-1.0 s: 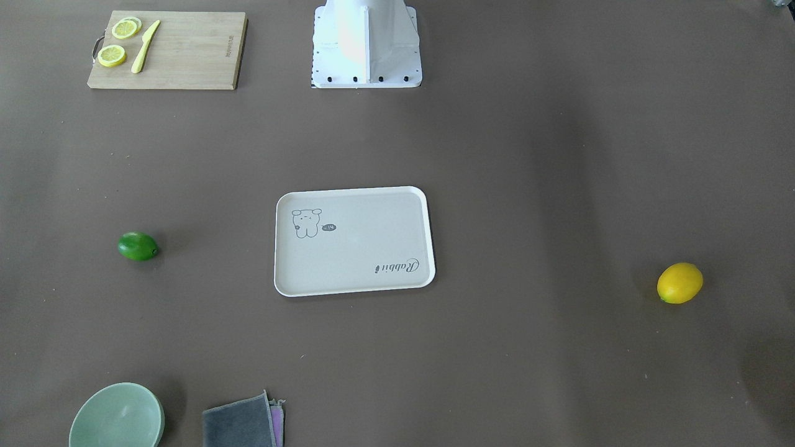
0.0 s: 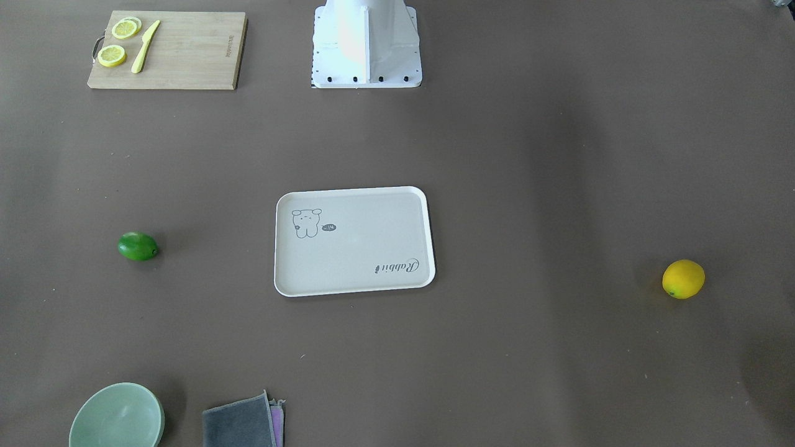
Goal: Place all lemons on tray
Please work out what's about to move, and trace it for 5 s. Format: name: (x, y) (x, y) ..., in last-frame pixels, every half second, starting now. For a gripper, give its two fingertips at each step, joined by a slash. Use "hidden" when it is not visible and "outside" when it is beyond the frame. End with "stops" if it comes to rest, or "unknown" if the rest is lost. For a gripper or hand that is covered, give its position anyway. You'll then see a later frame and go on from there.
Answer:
green lime: (138, 246) (138, 246) (138, 246) (138, 246) (138, 246) (138, 246) (138, 246) (138, 246) (137, 246) (176, 236) (230, 223)
robot's left gripper: outside outside outside outside outside outside/(760, 172) (784, 218)/(735, 194) (776, 225)/(727, 200) (768, 232)/(720, 208) (742, 263)/(697, 237) (718, 288)/(677, 261)
robot's right gripper: outside outside outside outside (55, 204)/(8, 233) (122, 207)/(81, 242) (157, 212)/(124, 245) (153, 230)/(123, 263) (154, 239)/(134, 261) (167, 236)/(147, 258) (244, 219)/(223, 238)

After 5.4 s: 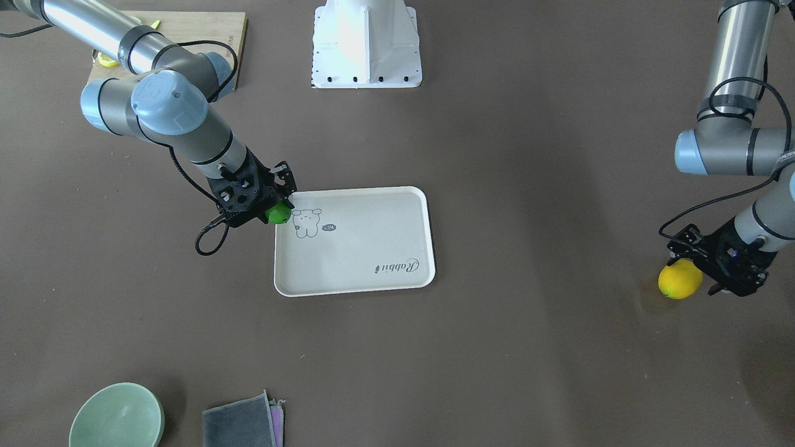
green lime: (277, 211) (293, 212) (310, 212) (322, 211) (325, 211) (323, 212) stops
yellow lemon: (679, 279) (631, 270) (583, 261) (487, 237) (424, 224) (401, 225) (378, 226) (371, 226) stops
robot's left gripper: (710, 292)/(672, 264) (693, 294)/(664, 275) (631, 275)/(602, 259) (505, 240)/(477, 228) (419, 222)/(391, 214) (427, 222)/(387, 211) (549, 221)/(504, 209) (727, 214)/(677, 202) outside/(794, 188) outside outside
robot's right gripper: (291, 208)/(269, 222) (313, 204)/(290, 216) (326, 208)/(302, 218) (332, 211)/(291, 226) (278, 211)/(234, 229) (190, 207)/(142, 226) (108, 214)/(56, 228) (26, 212)/outside outside outside outside

